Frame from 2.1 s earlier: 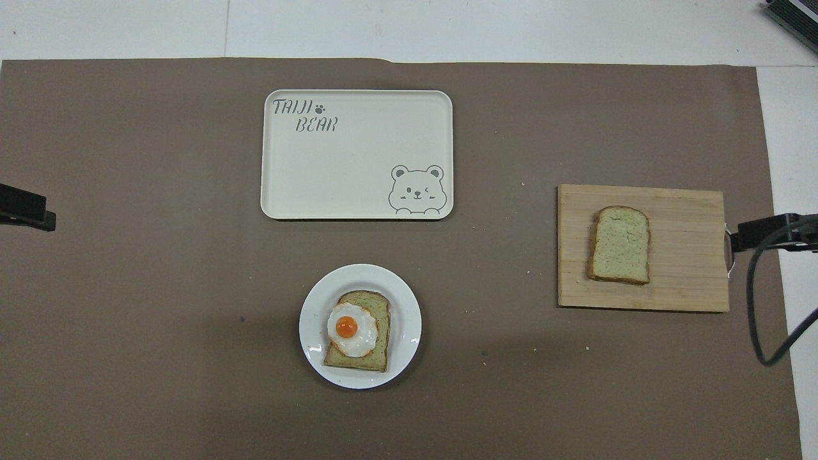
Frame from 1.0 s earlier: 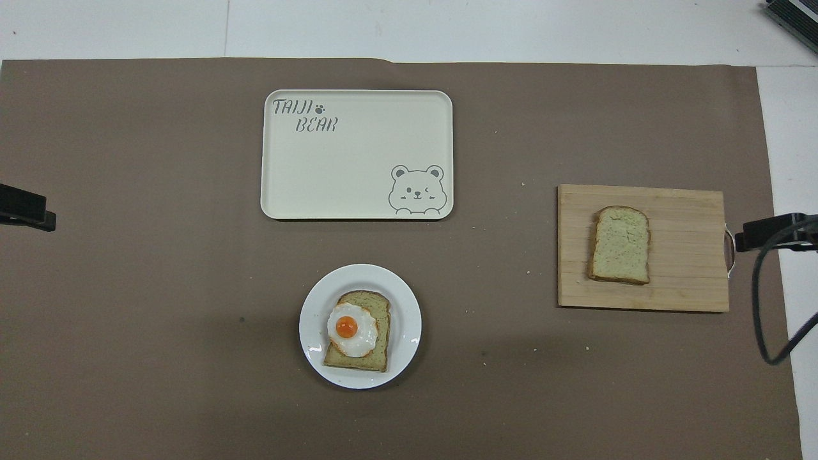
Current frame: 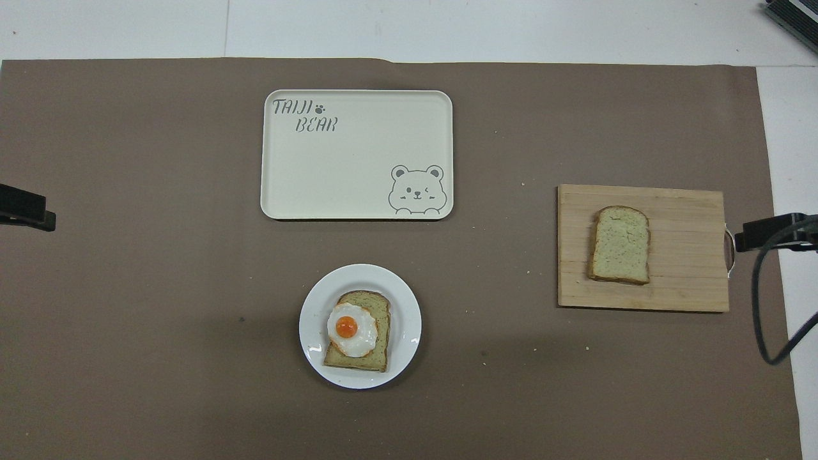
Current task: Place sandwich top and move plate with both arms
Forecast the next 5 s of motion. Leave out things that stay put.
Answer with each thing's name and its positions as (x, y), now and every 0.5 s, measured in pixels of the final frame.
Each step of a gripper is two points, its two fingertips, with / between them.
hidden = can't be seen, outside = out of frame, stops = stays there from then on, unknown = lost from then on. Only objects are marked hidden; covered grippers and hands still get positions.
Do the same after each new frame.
robot's right gripper: (817, 244)/(742, 243) outside/(749, 243) outside/(753, 241) outside/(754, 234) outside/(758, 216) (763, 209)/(704, 209) (706, 210)/(658, 210) (668, 224)/(626, 220) (659, 223)/(619, 221) (650, 229)/(614, 228) (640, 228)/(623, 228)

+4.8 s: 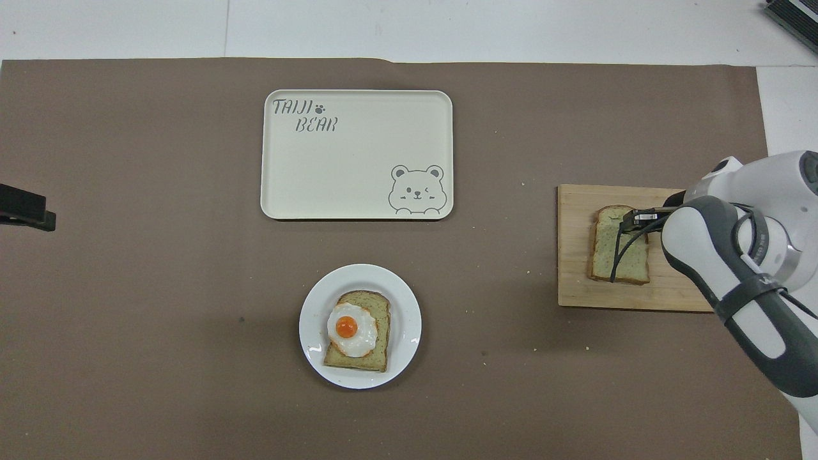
plain bread slice: (620, 245) (618, 244) (613, 238) (598, 243) (562, 256) (496, 275) (430, 308) (383, 339) (361, 347) stops
robot's left gripper: (47, 222)/outside (47, 222)/outside (47, 222)/outside (47, 222)/outside (47, 222)/outside (47, 222)/outside (47, 222)/outside (47, 222)/outside (47, 222)/outside (62, 221)/outside (97, 234)/(31, 241)
robot's right gripper: (641, 228)/(622, 228) (634, 227)/(628, 227) (631, 222)/(626, 222) (631, 225)/(626, 225) (584, 233)/(579, 234) (523, 252)/(517, 253) (452, 289)/(446, 289) (420, 314)/(413, 313) (391, 321)/(385, 321) (381, 327)/(375, 328) (385, 320)/(362, 324)

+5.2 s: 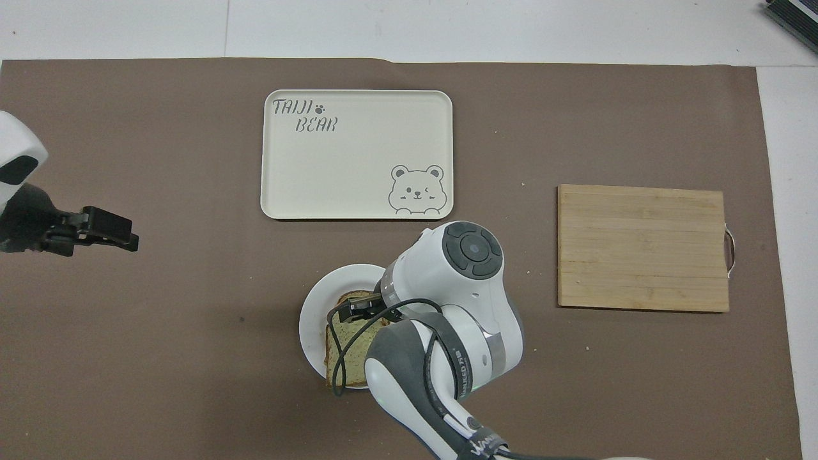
plain bread slice: (358, 345) (358, 345) (358, 345) (358, 345) (359, 345) (362, 345) (363, 349) (357, 346) (346, 331) (333, 294) (321, 231)
round white plate: (360, 326) (360, 326) (360, 326) (360, 326) (361, 326) (363, 326) (369, 331) (362, 328) (351, 314) (338, 277) (326, 213)
bread slice with fried egg: (358, 331) (358, 331) (358, 331) (358, 331) (359, 331) (362, 331) (367, 336) (360, 333) (349, 319) (337, 283) (324, 221)
robot's left gripper: (132, 243)/(71, 249) (204, 261)/(154, 264) (266, 293)/(227, 291) (305, 327)/(287, 324) (317, 333)/(301, 330) (321, 337)/(309, 335) (331, 335)/(326, 334) (323, 332)/(320, 332) (309, 318)/(306, 318) (297, 284)/(296, 284) (284, 221)/(283, 221)
robot's right gripper: (393, 310)/(353, 317) (435, 273)/(386, 283) (516, 224)/(461, 237) (631, 211)/(568, 213) (710, 214)/(638, 213) (788, 215)/(710, 206) (788, 237)/(712, 226) (781, 241)/(706, 236) stops

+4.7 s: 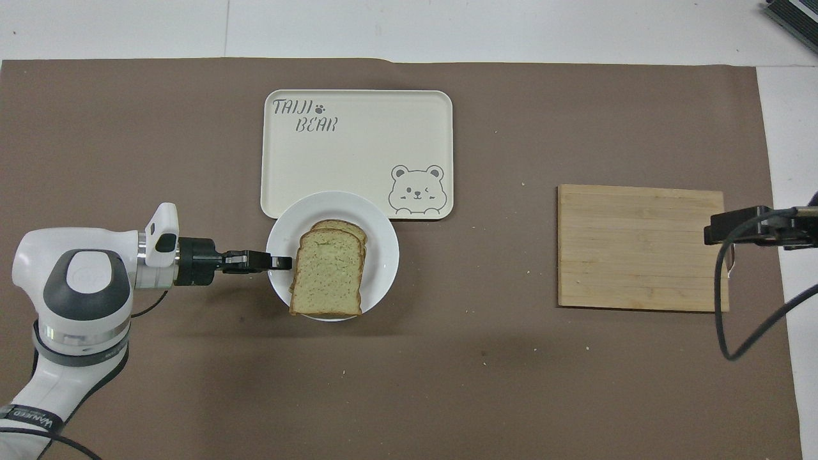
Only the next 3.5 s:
plain bread slice: (327, 273) (319, 206) (333, 173) (345, 165) (355, 158) stops
round white plate: (332, 256) (322, 189) (333, 159) (345, 152) (355, 146) stops
bread slice with fried egg: (331, 262) (321, 197) (333, 168) (345, 161) (355, 155) stops
robot's left gripper: (290, 261)/(288, 262) (279, 199)/(278, 200) (294, 171)/(292, 173) (314, 158)/(311, 159) (298, 145)/(278, 157) (268, 142)/(233, 158) (179, 159)/(126, 166) (100, 193)/(32, 201)

